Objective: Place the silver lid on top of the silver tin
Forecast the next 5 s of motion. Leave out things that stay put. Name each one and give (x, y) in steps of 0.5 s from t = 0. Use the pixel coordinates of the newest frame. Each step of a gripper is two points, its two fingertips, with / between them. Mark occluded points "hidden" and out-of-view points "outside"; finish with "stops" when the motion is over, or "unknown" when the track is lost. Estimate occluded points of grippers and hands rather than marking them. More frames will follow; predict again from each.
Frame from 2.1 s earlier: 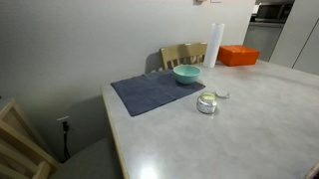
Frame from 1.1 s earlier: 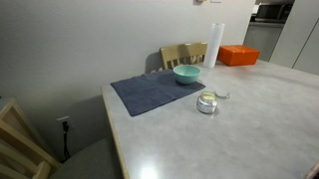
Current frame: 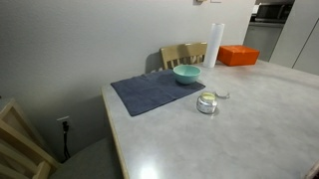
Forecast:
gripper: outside outside outside outside outside outside outside (300, 65)/(310, 73) (291, 77)/(302, 86) (260, 77)/(268, 86) (250, 78)/(256, 89)

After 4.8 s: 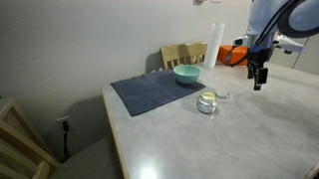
silver lid: (222, 94) (222, 94) (222, 94) (222, 94) (222, 94) (222, 94) (222, 94) (222, 94) (222, 94) (223, 95) (224, 88)
gripper: (250, 78)/(257, 89) (252, 80)/(259, 90) (240, 82)/(246, 92) (229, 86)/(235, 96) (227, 83)/(231, 93) (222, 84)/(225, 94) (218, 89)/(220, 98) (221, 90)/(223, 100) (221, 92)/(222, 100) (222, 92)/(222, 99) (223, 85)/(224, 94)

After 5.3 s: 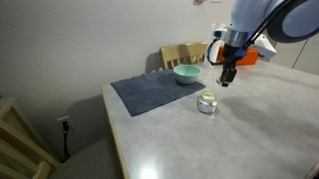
silver lid: (224, 81) (221, 87) (218, 93) (216, 97) (213, 94) (209, 90) (209, 92) (210, 96) (211, 98) (209, 96) (207, 94)
gripper: (223, 76)/(224, 85) (219, 75)/(223, 85) (216, 82)/(223, 92) (211, 92)/(219, 102) (204, 87)/(212, 98) (204, 81)/(210, 90) (204, 87)/(212, 96) (206, 89)/(214, 97) (207, 92)/(215, 101) (206, 92)/(214, 100) (203, 87)/(210, 96)

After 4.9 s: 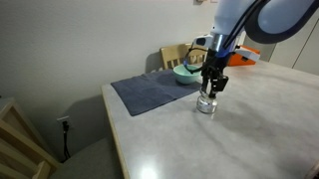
silver lid: (207, 93) (207, 95) (206, 95) (205, 96) (204, 98) (202, 96) (203, 96) (204, 98) stops
gripper: (204, 88)/(211, 97) (204, 90)/(210, 98) (202, 90)/(209, 98) (201, 90)/(208, 99) (200, 92)/(207, 101) (198, 90)/(205, 100) (200, 87)/(205, 97) (202, 90)/(208, 100) stops

